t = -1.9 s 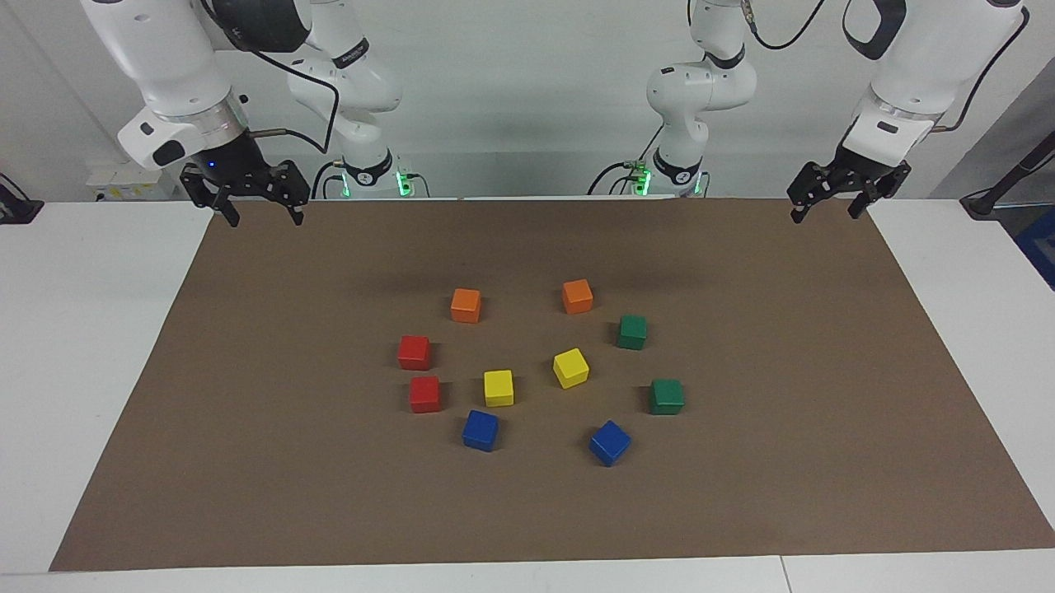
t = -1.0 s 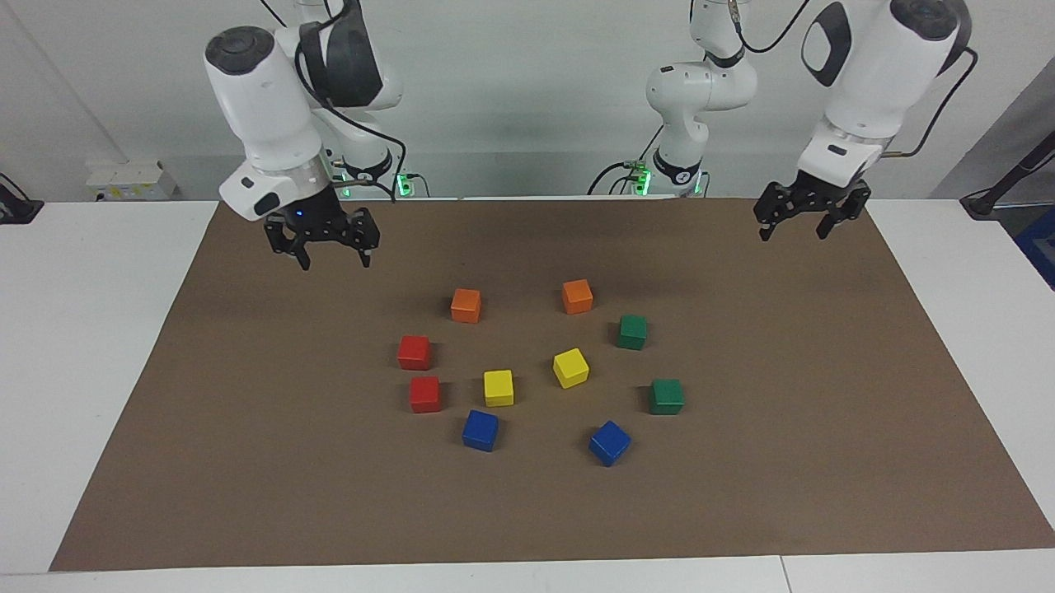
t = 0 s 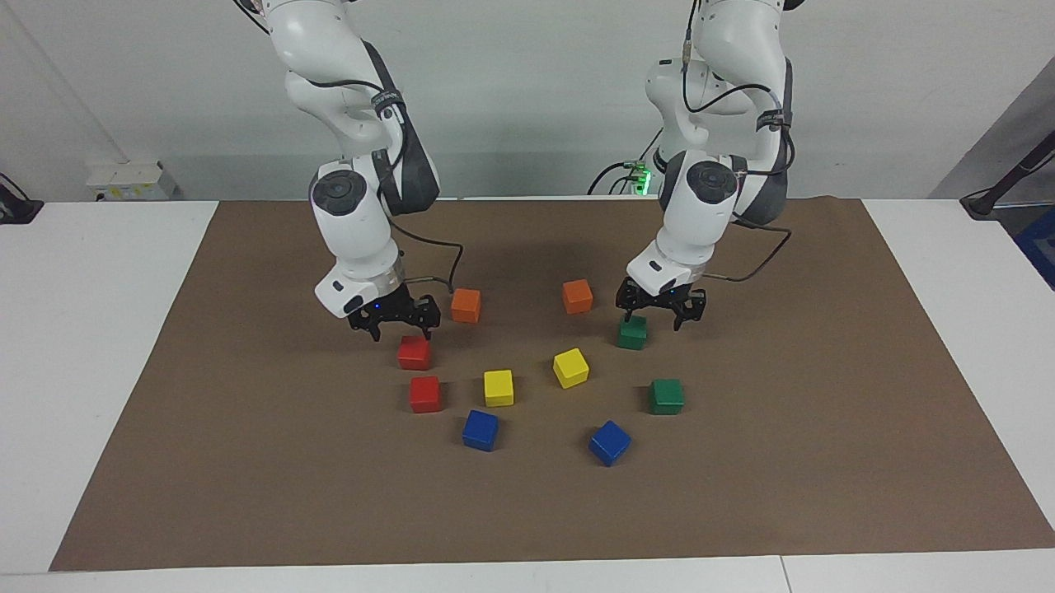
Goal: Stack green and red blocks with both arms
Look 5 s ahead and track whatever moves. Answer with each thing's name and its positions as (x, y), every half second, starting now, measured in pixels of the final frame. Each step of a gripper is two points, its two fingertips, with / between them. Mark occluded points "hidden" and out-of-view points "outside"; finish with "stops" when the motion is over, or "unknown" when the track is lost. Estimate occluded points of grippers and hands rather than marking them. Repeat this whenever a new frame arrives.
red block: (414, 352) (414, 352) (414, 352) (388, 355) (263, 368) (268, 370) (275, 369) (280, 366) stops
green block: (631, 331) (631, 331) (631, 331) (644, 333) (728, 335) (803, 322) (825, 325) stops
robot's left gripper: (629, 320)/(675, 327) (603, 333)/(646, 341) (605, 329)/(647, 338) (619, 335)/(644, 340) (715, 336)/(742, 337) (811, 319)/(836, 319) (811, 329)/(834, 329) (807, 333)/(835, 333) (815, 327)/(861, 331) (695, 354)/(742, 353) (649, 385)/(695, 385)
robot's right gripper: (378, 338)/(425, 337) (385, 350)/(430, 349) (400, 363)/(440, 361) (340, 368)/(369, 365) (255, 382)/(285, 378) (262, 381)/(290, 381) (267, 378)/(294, 379) (268, 376)/(301, 377) (244, 353)/(293, 354) (331, 348)/(385, 352) (384, 388)/(436, 395)

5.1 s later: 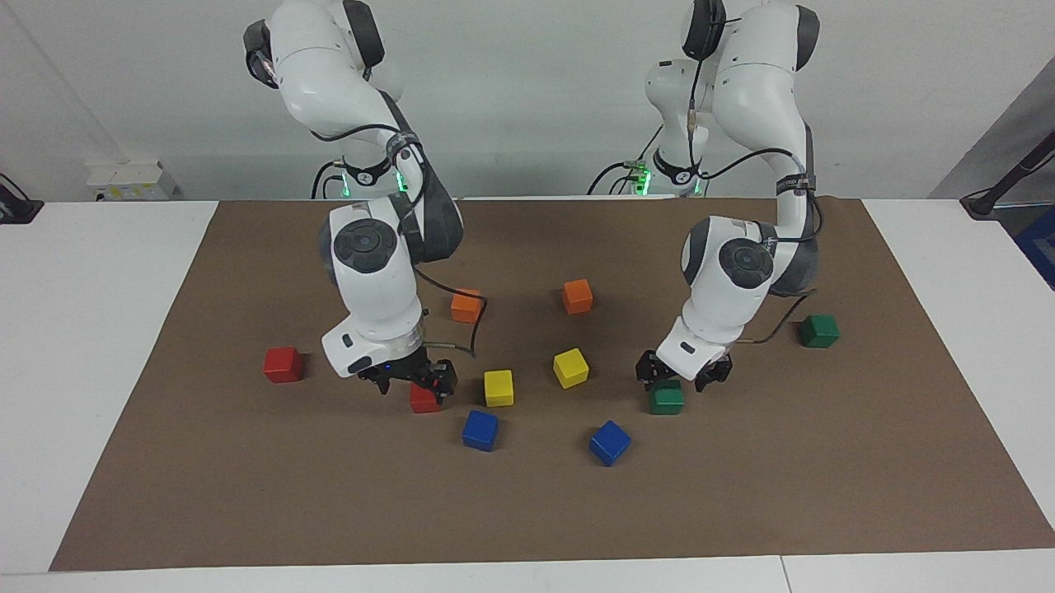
red block: (425, 394) (425, 394) (425, 394) (425, 394) (402, 387) (317, 364) (266, 364) (261, 367) (266, 359) stops
green block: (666, 395) (666, 396) (674, 397) (724, 393) (848, 330) (848, 324) (839, 323) stops
robot's left gripper: (650, 388)/(696, 388) (647, 398)/(693, 398) (657, 402)/(684, 402) (767, 370)/(795, 369) (840, 325)/(869, 327) (827, 326)/(854, 330) (822, 325)/(848, 329) (820, 321)/(850, 326) (818, 313)/(864, 321) (862, 291)/(914, 298) (852, 251)/(902, 248)
robot's right gripper: (387, 391)/(437, 400) (395, 397)/(443, 404) (401, 397)/(449, 396) (401, 396)/(448, 394) (398, 395)/(425, 395) (291, 367)/(324, 364) (234, 373)/(266, 371) (251, 370)/(281, 368) (257, 361)/(287, 359) stops

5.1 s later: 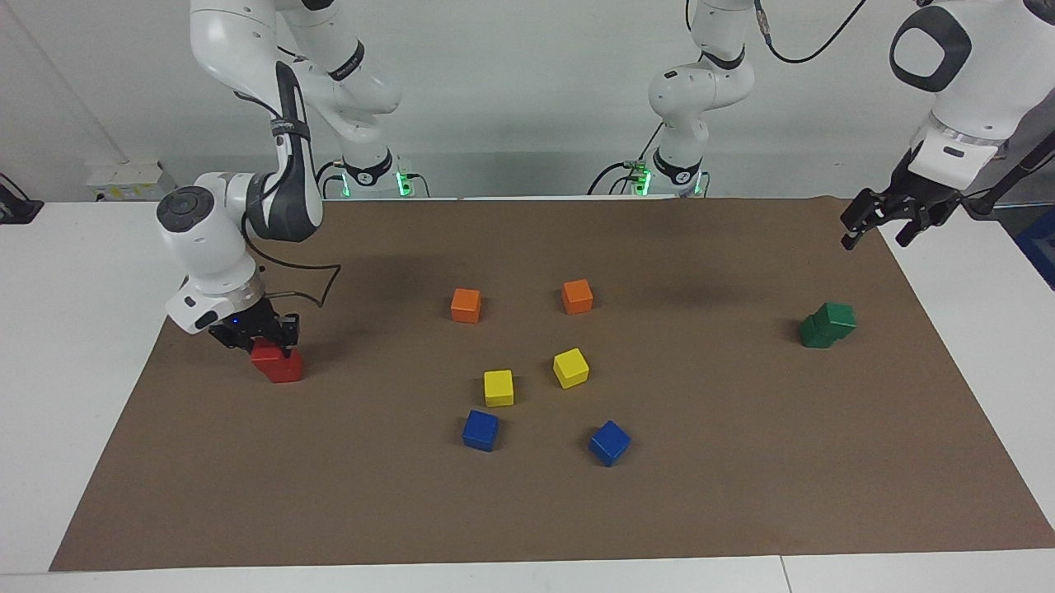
robot's left gripper: (850, 244)/(900, 241) (838, 228)/(886, 222) (822, 231)/(871, 225) (818, 231)/(869, 225) (823, 224)/(876, 219) stops
robot's right gripper: (257, 356)/(286, 355) (257, 355)/(286, 354) (254, 355)/(282, 353) (254, 355)/(283, 353) (256, 358)/(285, 355) (257, 358)/(286, 355) (257, 358)/(296, 353) (250, 356)/(301, 350) (249, 321)/(304, 318) (233, 231)/(295, 229) (228, 219)/(290, 218)

